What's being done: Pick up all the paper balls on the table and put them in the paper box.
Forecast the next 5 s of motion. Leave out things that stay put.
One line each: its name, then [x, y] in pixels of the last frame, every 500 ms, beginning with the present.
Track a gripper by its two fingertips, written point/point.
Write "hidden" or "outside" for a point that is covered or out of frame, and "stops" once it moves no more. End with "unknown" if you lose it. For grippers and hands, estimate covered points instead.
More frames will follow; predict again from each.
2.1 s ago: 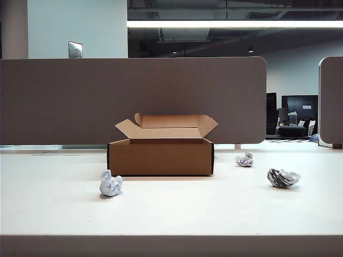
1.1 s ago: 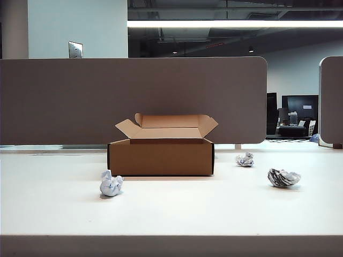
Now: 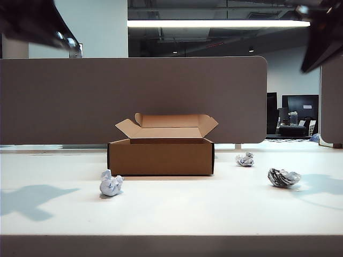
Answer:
large white paper ball: [111, 184] [111, 184] [111, 184] [111, 184] [111, 184] [110, 184] [108, 184] [108, 183] [121, 149] [135, 116] hidden
black-striped paper ball: [284, 178] [284, 178] [284, 178] [284, 178] [284, 178] [284, 178] [291, 177] [286, 176] [247, 149] [208, 123] hidden
robot's left gripper: [76, 49]/[77, 49] [94, 94]/[106, 91] [99, 155]/[118, 154] [103, 165]/[125, 165] [105, 179]/[127, 177] [101, 188]/[123, 188] [103, 188]/[119, 189] [108, 190]/[113, 190] [138, 115]/[144, 114] [137, 96]/[143, 96] [138, 106]/[150, 104]
robot's right gripper: [307, 69]/[309, 69] [272, 120]/[302, 120] [264, 144]/[293, 145] [265, 160]/[295, 160] [267, 171]/[297, 170] [269, 172]/[300, 173] [278, 180]/[302, 182] [285, 181]/[289, 181] [253, 132]/[256, 133] [198, 95]/[203, 97] [183, 112]/[194, 117]

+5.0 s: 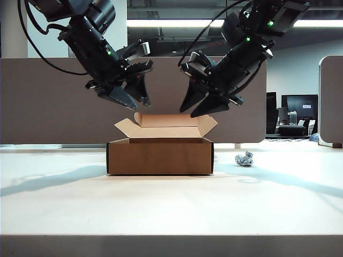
small white paper ball: [245, 160] [245, 159] [245, 159] [248, 159] [245, 154] [198, 110] hidden hidden hidden hidden hidden
robot's left gripper: [138, 107]/[149, 104] [136, 106]/[148, 104] [137, 106]/[148, 104] [136, 108]/[147, 106] [135, 109]/[147, 107] [134, 85]/[145, 82] [115, 38]/[125, 34] outside outside outside [4, 83]/[5, 83]
robot's right gripper: [183, 113]/[194, 117] [225, 125]/[242, 123] [233, 154]/[250, 153] [239, 158]/[257, 158] [248, 160]/[251, 159] [193, 107]/[200, 110] [188, 89]/[206, 98] outside outside outside outside

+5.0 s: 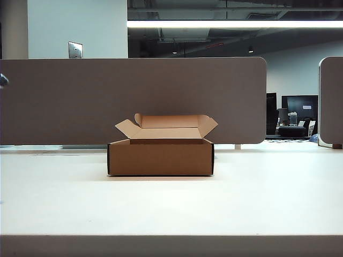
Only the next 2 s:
robot's left gripper: [3, 78]/[4, 78] [0, 114]/[1, 114] outside outside outside

